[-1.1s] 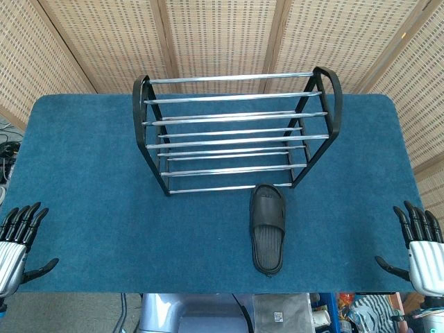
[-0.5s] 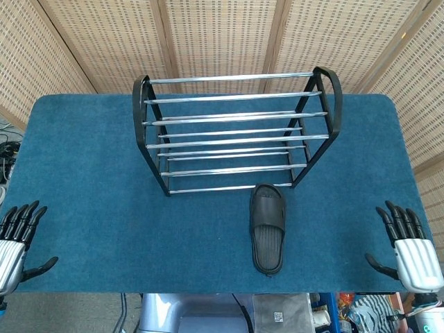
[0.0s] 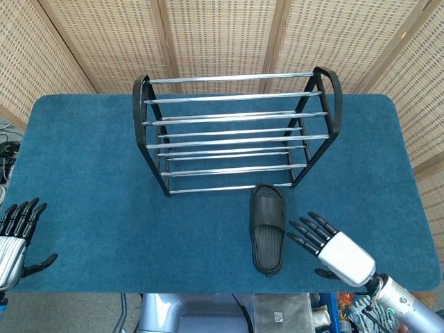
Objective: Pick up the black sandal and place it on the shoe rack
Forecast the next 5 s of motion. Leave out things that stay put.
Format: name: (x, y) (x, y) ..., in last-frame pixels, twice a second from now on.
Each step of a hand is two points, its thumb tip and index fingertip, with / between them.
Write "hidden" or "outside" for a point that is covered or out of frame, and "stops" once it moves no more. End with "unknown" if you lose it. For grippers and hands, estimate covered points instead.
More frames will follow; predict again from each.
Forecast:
black sandal: (268, 229) (268, 229) (268, 229) (268, 229) (268, 229) (277, 234) (281, 229) (287, 242) (284, 203) (272, 171) (269, 143)
left robot hand: (57, 255)/(46, 204) (58, 252)/(49, 201) (58, 251)/(49, 200) (58, 251)/(47, 200) (57, 250)/(46, 199) (57, 250)/(47, 199) (58, 251)/(48, 200) (59, 252)/(50, 201) (59, 250)/(49, 199) (57, 245)/(47, 194) (58, 243)/(48, 192)
right robot hand: (316, 271)/(287, 234) (276, 268)/(261, 260) (271, 260)/(260, 252) (264, 264)/(250, 257) (262, 264)/(248, 257) (269, 273)/(256, 268) (276, 273)/(262, 270) (286, 296)/(273, 293) (277, 254)/(265, 250) (264, 222)/(251, 219) (254, 194)/(242, 191)

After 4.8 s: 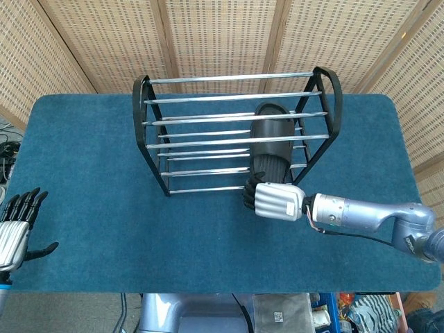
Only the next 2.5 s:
black sandal: (271, 153) (266, 129) (260, 134) (257, 137) stops
right robot hand: (258, 203)/(246, 200) (248, 182)/(237, 178) (242, 186)/(228, 175) (258, 198)/(247, 178) (310, 222)/(311, 188) (361, 245)/(374, 198)

